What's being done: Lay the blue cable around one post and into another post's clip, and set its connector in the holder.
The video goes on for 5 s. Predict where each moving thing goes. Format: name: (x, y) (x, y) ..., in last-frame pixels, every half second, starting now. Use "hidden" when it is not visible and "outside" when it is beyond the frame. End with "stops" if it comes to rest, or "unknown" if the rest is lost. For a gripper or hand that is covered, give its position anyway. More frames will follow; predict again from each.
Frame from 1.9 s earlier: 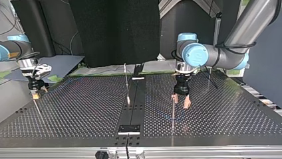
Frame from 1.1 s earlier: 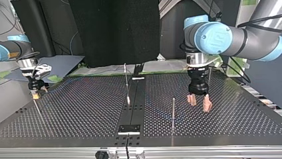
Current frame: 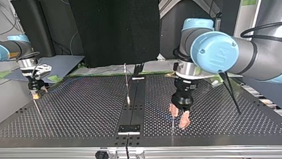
robot's left gripper: (179, 113) (178, 118) (180, 106) (181, 96) (182, 89) (185, 89) stops

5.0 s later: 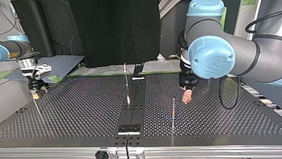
robot's left gripper: (186, 89) (190, 85) (187, 81) (185, 75) (180, 68) (167, 57) (160, 46) (154, 37) (149, 40) (147, 44) (148, 46)

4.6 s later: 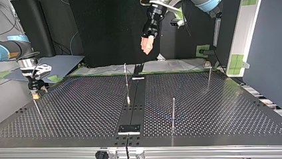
robot's left gripper: (147, 44) (148, 46) (149, 45) (152, 44) (153, 48) (154, 48) (158, 50) (160, 53) (162, 55) (166, 58) (165, 59)

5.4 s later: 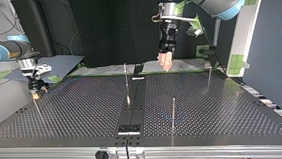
robot's left gripper: (165, 60) (167, 60) (168, 61) (166, 62) (165, 63) (159, 63) (162, 62) (166, 60) (162, 65) (164, 63) (165, 63)

